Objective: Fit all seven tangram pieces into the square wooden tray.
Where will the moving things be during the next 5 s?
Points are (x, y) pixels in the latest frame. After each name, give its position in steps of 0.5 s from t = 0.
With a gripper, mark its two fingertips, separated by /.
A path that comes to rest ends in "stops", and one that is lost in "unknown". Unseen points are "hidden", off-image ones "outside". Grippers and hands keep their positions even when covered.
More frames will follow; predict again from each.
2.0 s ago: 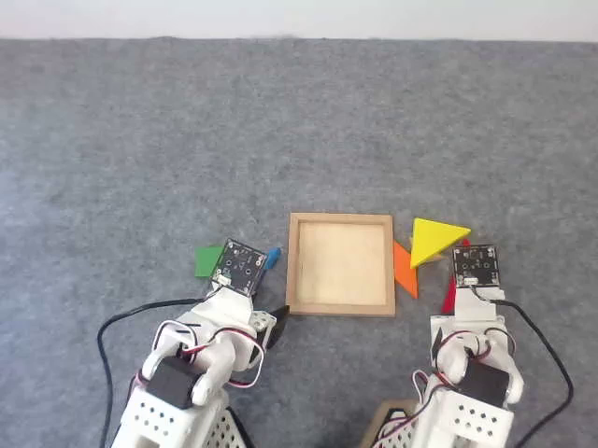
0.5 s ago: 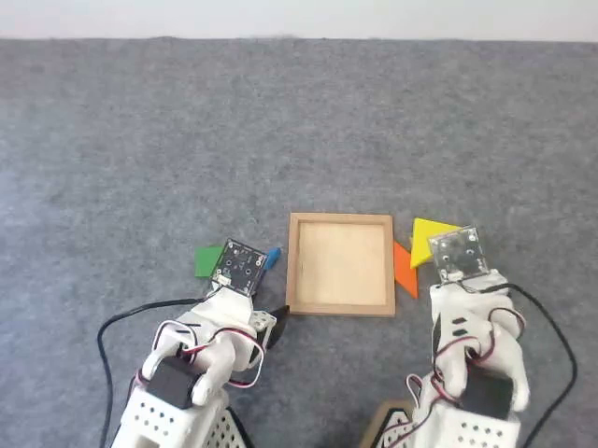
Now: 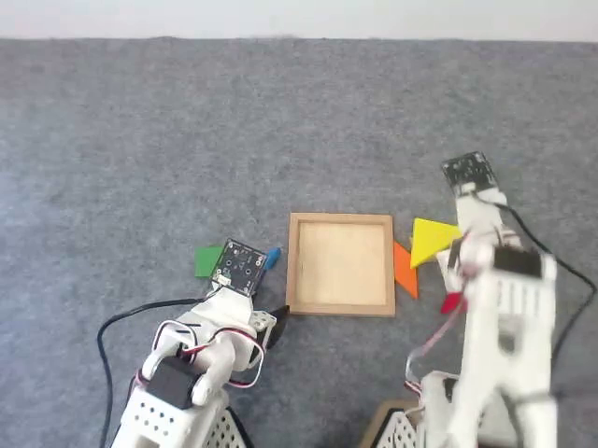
red large triangle: (466, 279) (466, 279) (466, 279) (466, 279) (466, 279) (465, 279) (468, 266) (469, 253) (470, 241) (470, 233) (470, 232)
right gripper: (464, 269)/(474, 266) (463, 278)/(474, 275) (459, 277)/(470, 276) (460, 279)/(470, 278) (464, 281)/(474, 282) (463, 277)/(473, 278) (463, 262)/(473, 263) (461, 249)/(471, 250) (459, 236)/(469, 237) (458, 228)/(469, 228) (457, 226)/(470, 227)

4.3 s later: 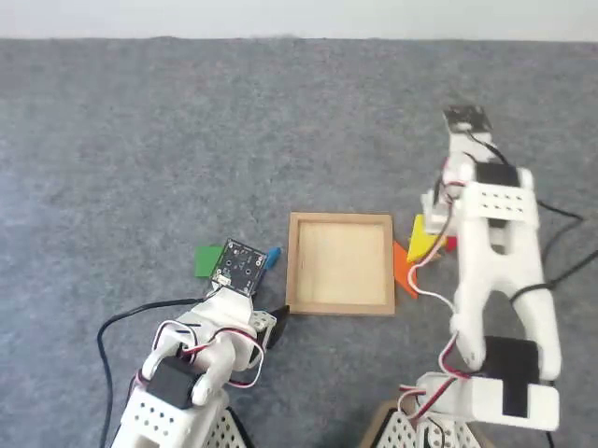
red large triangle: (470, 233) (470, 232) (470, 231) (470, 230) (469, 230) (467, 230) (467, 231) (469, 232) (465, 232) (463, 228) (444, 226)
right gripper: (458, 229)/(468, 229) (457, 227)/(470, 227) (457, 226)/(471, 226) (456, 224)/(473, 225) (453, 224)/(476, 228) (449, 224)/(480, 232) (448, 226)/(482, 234) (446, 227)/(482, 234) (441, 228)/(478, 234) (441, 227)/(474, 231) (430, 227)/(452, 228)

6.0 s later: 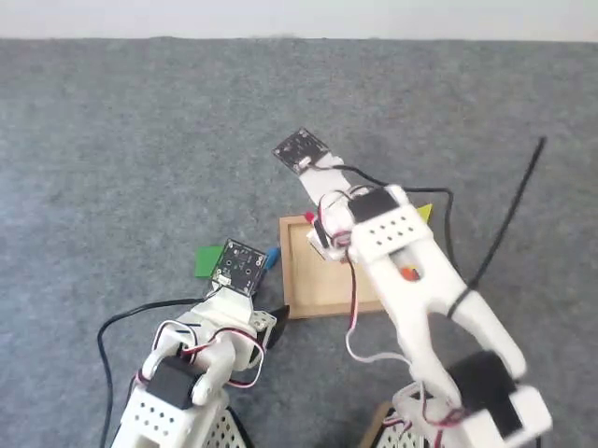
red large triangle: (342, 237) (335, 233) (348, 236) (348, 254) (336, 270) (329, 274) (329, 270) (327, 267) (327, 267) (317, 268) (305, 270)
right gripper: (342, 248)/(354, 236) (336, 245)/(348, 232) (349, 246)/(361, 234) (348, 262)/(360, 250) (334, 276)/(346, 262) (338, 276)/(349, 264) (343, 270)/(353, 261) (341, 267)/(349, 260) (347, 260)/(356, 253) (337, 258)/(345, 250) (315, 259)/(323, 252)

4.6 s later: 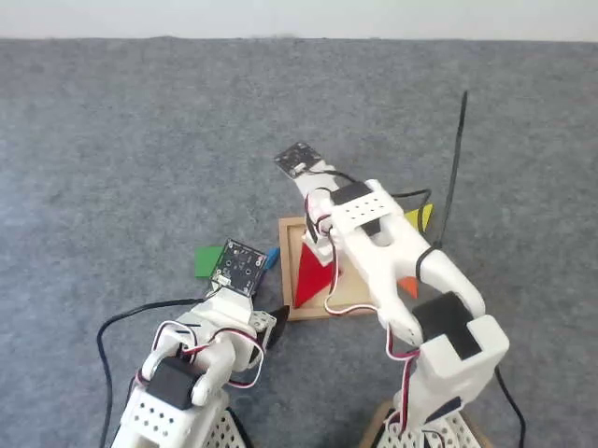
yellow large triangle: (410, 229) (409, 230) (409, 233) (408, 236) (411, 242) (431, 253) (444, 260) (448, 263) (451, 267) (448, 264) (438, 266)
right gripper: (330, 259)/(338, 251) (311, 259)/(320, 252) (371, 237)/(380, 233) (399, 225)/(409, 224) (399, 232)/(413, 232) (419, 234)/(444, 236) (430, 241)/(460, 239) (429, 256)/(460, 246) (429, 271)/(460, 253) (432, 268)/(454, 254) (431, 262)/(445, 255)

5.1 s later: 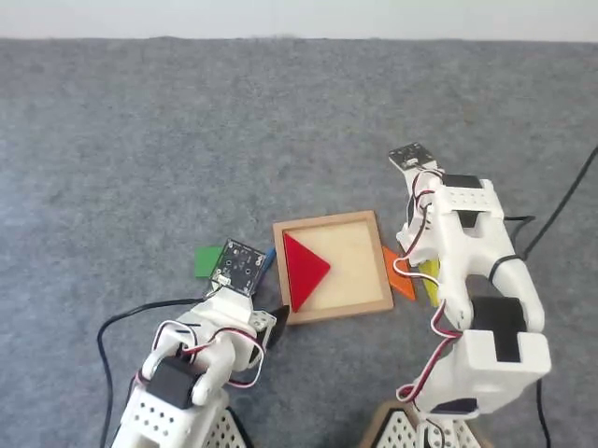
yellow large triangle: (435, 267) (374, 238) (328, 220) (327, 226) (333, 234) (335, 238) (337, 243) (339, 246) (339, 249) (335, 244) (329, 237)
right gripper: (431, 261)/(443, 255) (371, 228)/(383, 229) (329, 208)/(340, 215) (326, 211)/(340, 223) (328, 218)/(347, 234) (332, 230)/(349, 238) (336, 242)/(352, 241) (340, 250)/(354, 246) (345, 255)/(356, 252) (342, 253)/(351, 250) (342, 244)/(351, 241)

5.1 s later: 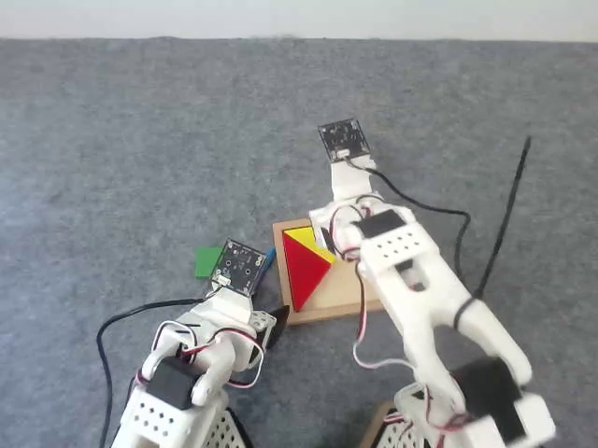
red large triangle: (303, 270) (303, 270) (301, 268) (306, 259) (314, 247) stops
yellow large triangle: (328, 236) (327, 237) (324, 235) (329, 227) (339, 217) stops
orange parallelogram: hidden hidden (403, 267) (406, 265) (411, 263) hidden hidden hidden (427, 256) (377, 245) (368, 237)
square wooden tray: (333, 267) (333, 267) (331, 264) (335, 255) (343, 246) stops
right gripper: (342, 242)/(351, 239) (359, 255)/(368, 253) (371, 249)/(381, 248) (383, 241)/(392, 240) (392, 239)/(402, 238) (392, 265)/(406, 256) (411, 284)/(427, 261) (415, 282)/(425, 267) (420, 255)/(435, 246) (368, 240)/(388, 238) (361, 231)/(382, 229)

